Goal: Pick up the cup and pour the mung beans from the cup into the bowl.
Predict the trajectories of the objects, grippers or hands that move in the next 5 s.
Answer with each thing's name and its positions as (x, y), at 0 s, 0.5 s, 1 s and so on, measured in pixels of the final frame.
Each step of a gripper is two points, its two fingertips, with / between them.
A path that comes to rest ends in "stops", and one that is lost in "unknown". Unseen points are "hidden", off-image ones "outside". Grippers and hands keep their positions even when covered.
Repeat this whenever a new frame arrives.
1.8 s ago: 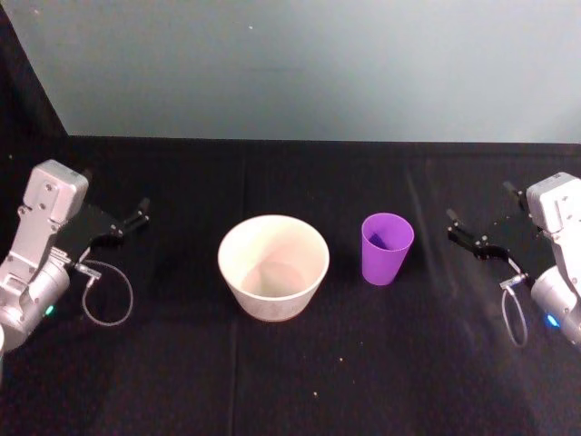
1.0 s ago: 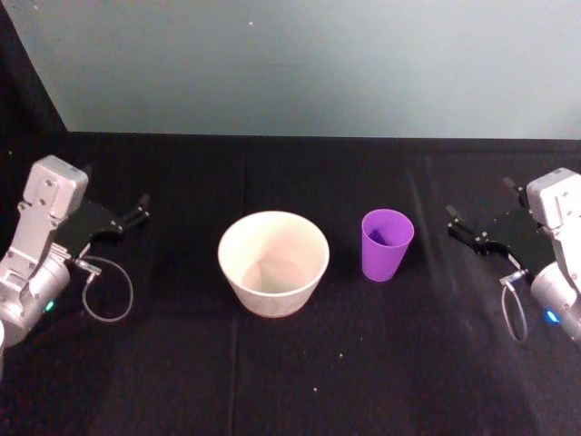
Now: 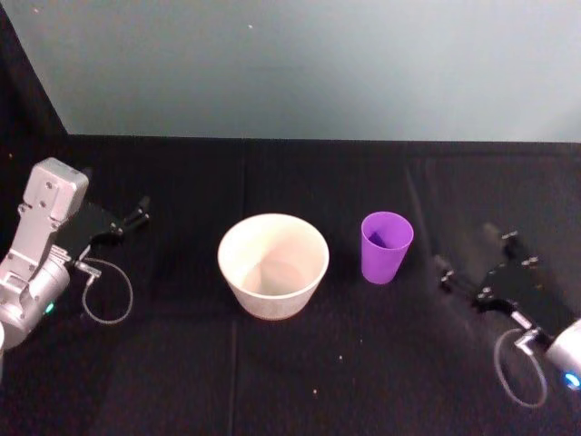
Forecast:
purple cup: (386, 247) (386, 247) (386, 247) (386, 247) (386, 246) (386, 244) (389, 237) (406, 197) (436, 121) (447, 88) (444, 90)
robot's right gripper: (428, 259)/(474, 228) (382, 276)/(422, 244) (363, 262)/(403, 231) (351, 252)/(391, 221) (345, 242)/(385, 211) (344, 243)/(383, 212) (348, 238)/(378, 215) (363, 198)/(396, 173) (391, 102)/(430, 76) (399, 75)/(440, 48) (398, 77)/(439, 51)

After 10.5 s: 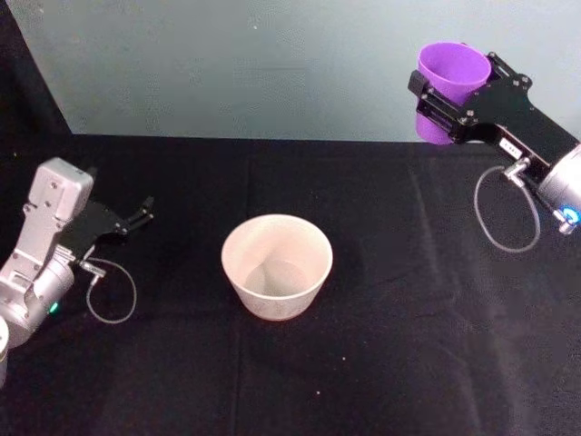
purple cup: (448, 91) (448, 86) (448, 87) (445, 89) (444, 90) (444, 90) (444, 90) (444, 90) (431, 83) (387, 107) (341, 142)
robot's right gripper: (397, 78)/(438, 52) (397, 78)/(438, 52) (397, 78)/(438, 52) (397, 78)/(438, 52) (397, 78)/(438, 52) (397, 78)/(438, 52) (397, 78)/(438, 52) (397, 78)/(438, 52) (391, 76)/(431, 49) (337, 94)/(372, 62) (308, 164)/(330, 120)

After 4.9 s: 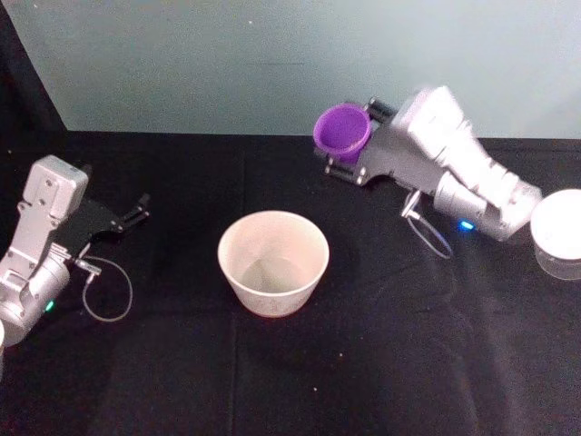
purple cup: (344, 136) (329, 164) (337, 181) (335, 183) (331, 183) (331, 182) (331, 180) (325, 175) (324, 177) (323, 180) (323, 182)
green mung beans: hidden hidden hidden (323, 197) (316, 202) (310, 207) (290, 251) (275, 268) (272, 273) stops
robot's right gripper: (311, 154)/(336, 113) (302, 183)/(314, 138) (303, 195)/(303, 153) (302, 197)/(296, 158) (301, 198)/(291, 162) (302, 196)/(289, 161) (304, 196)/(289, 163) (302, 194)/(284, 164) (302, 195)/(281, 168) stops

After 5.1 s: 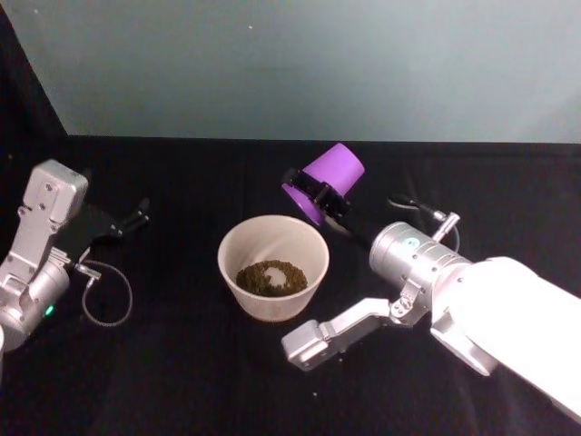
purple cup: (323, 183) (329, 179) (331, 175) (325, 173) (318, 174) (322, 180) (344, 188) (366, 197) (375, 209) (376, 226) (377, 242)
robot's right gripper: (303, 197)/(279, 173) (305, 193)/(282, 168) (308, 187)/(293, 155) (303, 189)/(283, 162) (295, 192)/(268, 175) (298, 193)/(283, 162) (317, 191)/(332, 146) (334, 199)/(363, 162) (332, 216)/(362, 189) (337, 227)/(367, 201) (342, 234)/(372, 210)

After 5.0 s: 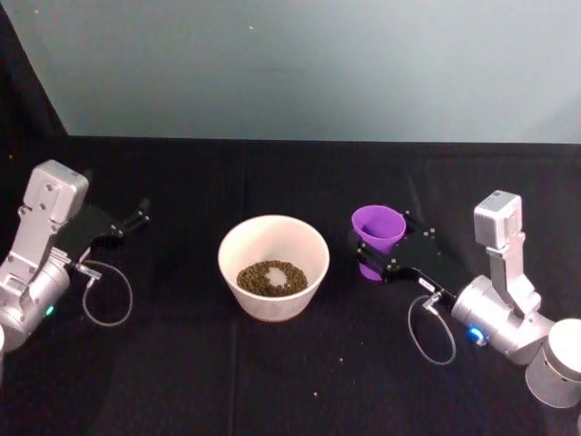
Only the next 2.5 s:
robot's right gripper: (342, 234)/(372, 210) (342, 237)/(372, 213) (341, 238)/(373, 212) (338, 242)/(377, 209) (347, 223)/(388, 191) (393, 170)/(445, 145)

